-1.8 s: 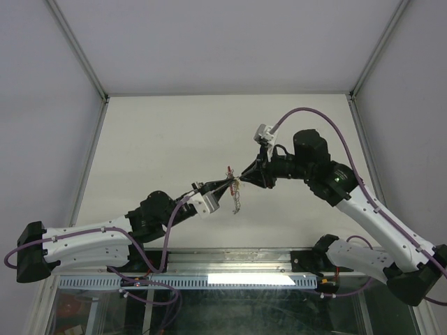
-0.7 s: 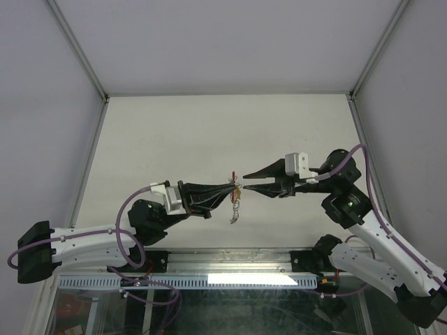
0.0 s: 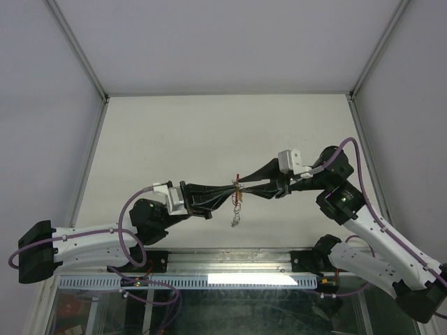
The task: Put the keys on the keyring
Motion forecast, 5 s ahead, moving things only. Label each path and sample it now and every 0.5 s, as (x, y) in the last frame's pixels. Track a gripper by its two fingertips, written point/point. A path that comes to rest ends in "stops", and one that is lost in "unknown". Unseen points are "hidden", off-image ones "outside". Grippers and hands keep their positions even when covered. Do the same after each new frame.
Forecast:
red keyring with chain and keys: (237, 199) (237, 199) (238, 196) (246, 189) (249, 193) (253, 197) (251, 198) (250, 199) stops
robot's left gripper: (237, 186)/(237, 187) (237, 186)/(237, 187) (235, 180)/(237, 185) (235, 179)/(238, 185) (242, 184)/(245, 191) (247, 184)/(250, 192) (249, 185)/(252, 192) stops
robot's right gripper: (239, 188)/(238, 181) (238, 187)/(238, 185) (242, 182)/(242, 182) (249, 179)/(249, 179) (259, 184)/(259, 184) (257, 186)/(257, 186) (253, 188)/(253, 188) (252, 190)/(252, 190) stops

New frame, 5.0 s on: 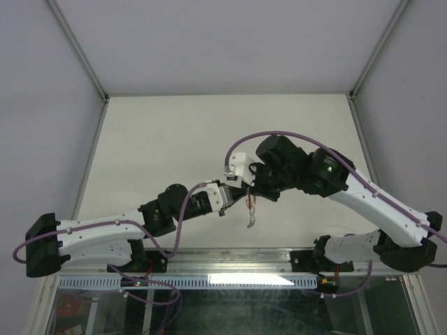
red keyring with chain and keys: (250, 202) (244, 194) (235, 190) (231, 187) (231, 189) (230, 191) (230, 192) (232, 192) (233, 192) (238, 191) (246, 188)
robot's left gripper: (250, 189)/(251, 190) (246, 183)/(246, 184) (235, 178)/(235, 179) (228, 172)/(228, 173) (229, 174)/(229, 175) (229, 175)/(230, 176) (230, 175)/(230, 176) (232, 175)/(232, 176) (233, 176)/(233, 176) (234, 176)/(234, 177) (237, 170)/(243, 181)
robot's right gripper: (253, 193)/(253, 192) (252, 181)/(254, 174) (257, 166)/(262, 160) (245, 171)/(247, 166) (240, 171)/(241, 169) (235, 177)/(235, 175) (240, 177)/(242, 173) (236, 182)/(238, 172) (235, 181)/(235, 177) (235, 181)/(235, 181) (247, 176)/(247, 176)

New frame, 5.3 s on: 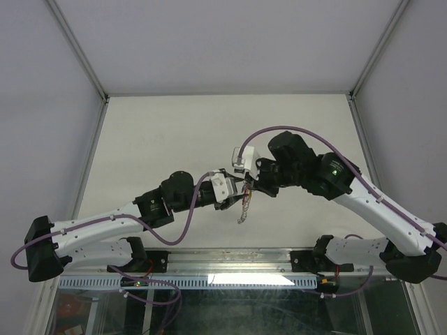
red keyring with chain and keys: (246, 199) (251, 204) (250, 204) (249, 203) (249, 205) (248, 205) (249, 207) (247, 208) (241, 206) (234, 213) (233, 214)
robot's left gripper: (244, 180)/(248, 193) (245, 186)/(247, 197) (247, 186)/(249, 195) (246, 188)/(248, 195) (246, 189)/(248, 196) (247, 191)/(248, 197) (247, 194)/(248, 196) (246, 193)/(246, 194) (240, 196)/(240, 196) (231, 200)/(231, 200) (230, 200)/(230, 200)
robot's right gripper: (249, 186)/(249, 186) (253, 190)/(253, 190) (249, 194)/(249, 194) (249, 192)/(249, 192) (248, 193)/(248, 193) (248, 193)/(248, 193) (248, 194)/(248, 194) (247, 194)/(247, 193) (241, 189)/(243, 182) (247, 183)/(251, 179) (245, 201)/(248, 193)

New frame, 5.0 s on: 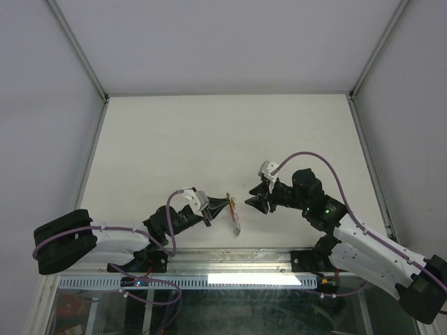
red keyring with chain and keys: (233, 214) (234, 214) (236, 214) (236, 214) (236, 213) (237, 210) (239, 208) (242, 208) (241, 207) (240, 205) (238, 205)
robot's left gripper: (230, 200)/(230, 200) (230, 201)/(231, 201) (233, 203)/(233, 203) (234, 204)/(234, 204) (234, 203)/(234, 203) (235, 201)/(236, 203) (234, 196)/(237, 203) (237, 192)/(240, 197) stops
robot's right gripper: (245, 201)/(248, 193) (238, 197)/(240, 189) (238, 206)/(238, 197) (236, 205)/(236, 196) (237, 204)/(237, 204) (240, 198)/(240, 198) (244, 195)/(244, 195) stops

